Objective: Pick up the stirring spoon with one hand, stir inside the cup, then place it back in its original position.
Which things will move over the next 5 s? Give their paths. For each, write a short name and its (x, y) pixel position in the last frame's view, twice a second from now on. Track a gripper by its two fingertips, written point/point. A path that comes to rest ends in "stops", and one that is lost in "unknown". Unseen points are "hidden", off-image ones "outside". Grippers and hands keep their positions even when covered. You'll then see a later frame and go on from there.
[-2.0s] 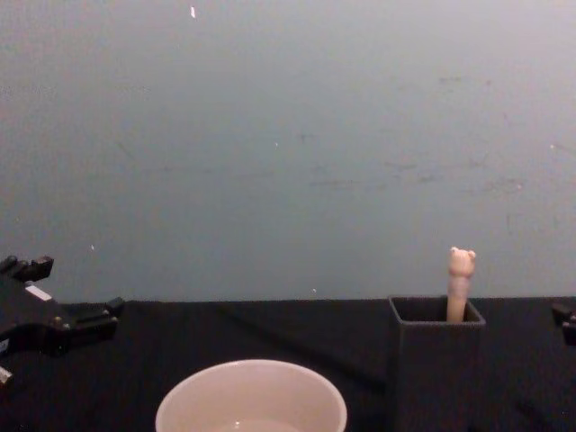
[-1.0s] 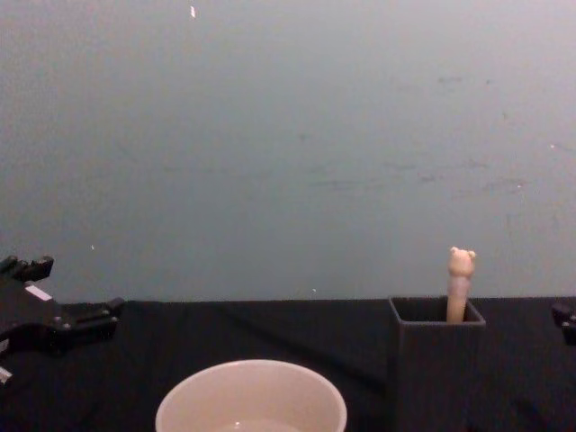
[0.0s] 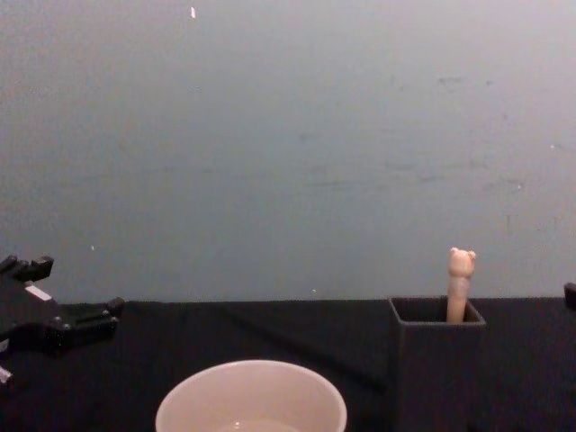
metal spoon with bear-shaped handle: (453, 346) (453, 346) (453, 346) (453, 346) (453, 346) (453, 346) (453, 346) (460, 344) (461, 344) (458, 297) (455, 249)
robot's right gripper: (574, 294)/outside (538, 297)/outside (469, 291)/(526, 265) (439, 284)/(496, 262) (439, 283)/(495, 262) (439, 283)/(495, 262) (446, 279)/(486, 264) (462, 274)/(476, 269) (463, 274)/(476, 269) (464, 250)/(476, 246) (469, 183)/(481, 181)

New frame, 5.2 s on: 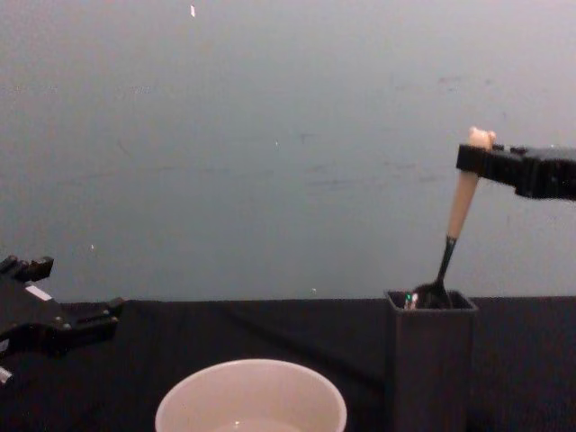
metal spoon with bear-shaped handle: (454, 230) (427, 160) (361, 180) (318, 261) (286, 339) (254, 385) (231, 390) (244, 370) (279, 354) (286, 354) (250, 378)
robot's right gripper: (466, 154)/(479, 152) (449, 79)/(462, 79) (380, 89)/(393, 91) (315, 175)/(328, 172) (288, 256)/(301, 249) (252, 308)/(265, 298) (209, 318)/(224, 307) (222, 281)/(236, 273) (261, 265)/(275, 258) (293, 276)/(306, 268) (256, 304)/(269, 294)

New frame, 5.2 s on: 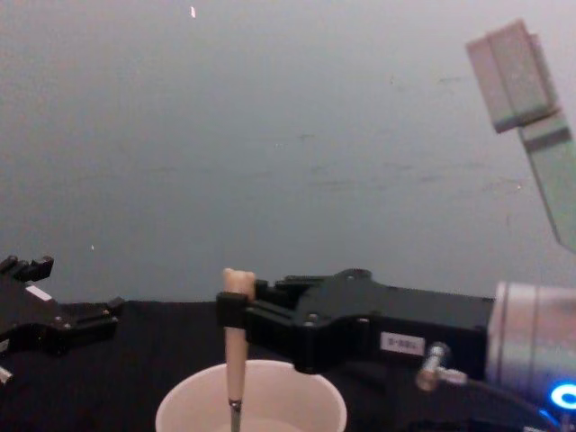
metal spoon with bear-shaped handle: (236, 388) (233, 359) (251, 339) (292, 341) (272, 375) (236, 370) (252, 358) (275, 359) (263, 376) (248, 360) (271, 334)
robot's right gripper: (227, 305)/(241, 294) (199, 293)/(214, 284) (233, 264)/(247, 257) (280, 266)/(293, 259) (263, 292)/(276, 284) (216, 290)/(231, 282) (230, 272)/(245, 266) (266, 278)/(279, 270) (242, 299)/(256, 291) (235, 279)/(249, 272) (256, 261)/(271, 256)

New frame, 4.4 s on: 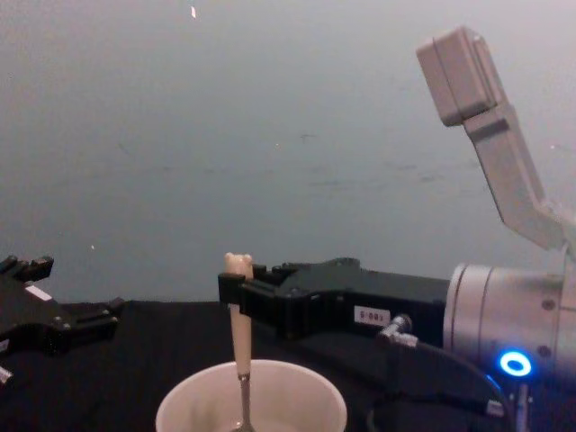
metal spoon with bear-shaped handle: (244, 365) (266, 339) (289, 313) (322, 232) (376, 188) (429, 170) (460, 198) (460, 238) (453, 279) (453, 299) (454, 315)
robot's right gripper: (230, 285)/(244, 278) (252, 266)/(266, 260) (282, 229)/(296, 225) (323, 149)/(337, 149) (384, 81)/(398, 84) (446, 83)/(460, 85) (475, 111)/(489, 113) (466, 163)/(479, 163) (456, 202)/(470, 202) (458, 236)/(471, 235) (460, 246)/(474, 244)

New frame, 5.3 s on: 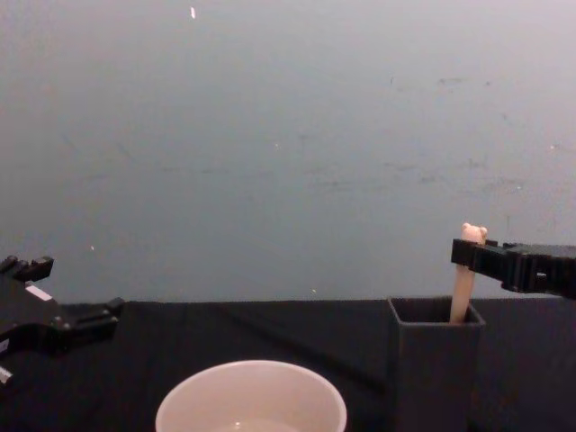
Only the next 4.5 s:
metal spoon with bear-shaped handle: (455, 324) (454, 334) (453, 344) (450, 347) stops
robot's right gripper: (462, 251)/(475, 250) (462, 250)/(475, 249) (453, 249)/(479, 247) (439, 251)/(492, 246) (443, 220)/(505, 216) (510, 187)/outside (529, 317)/outside stops

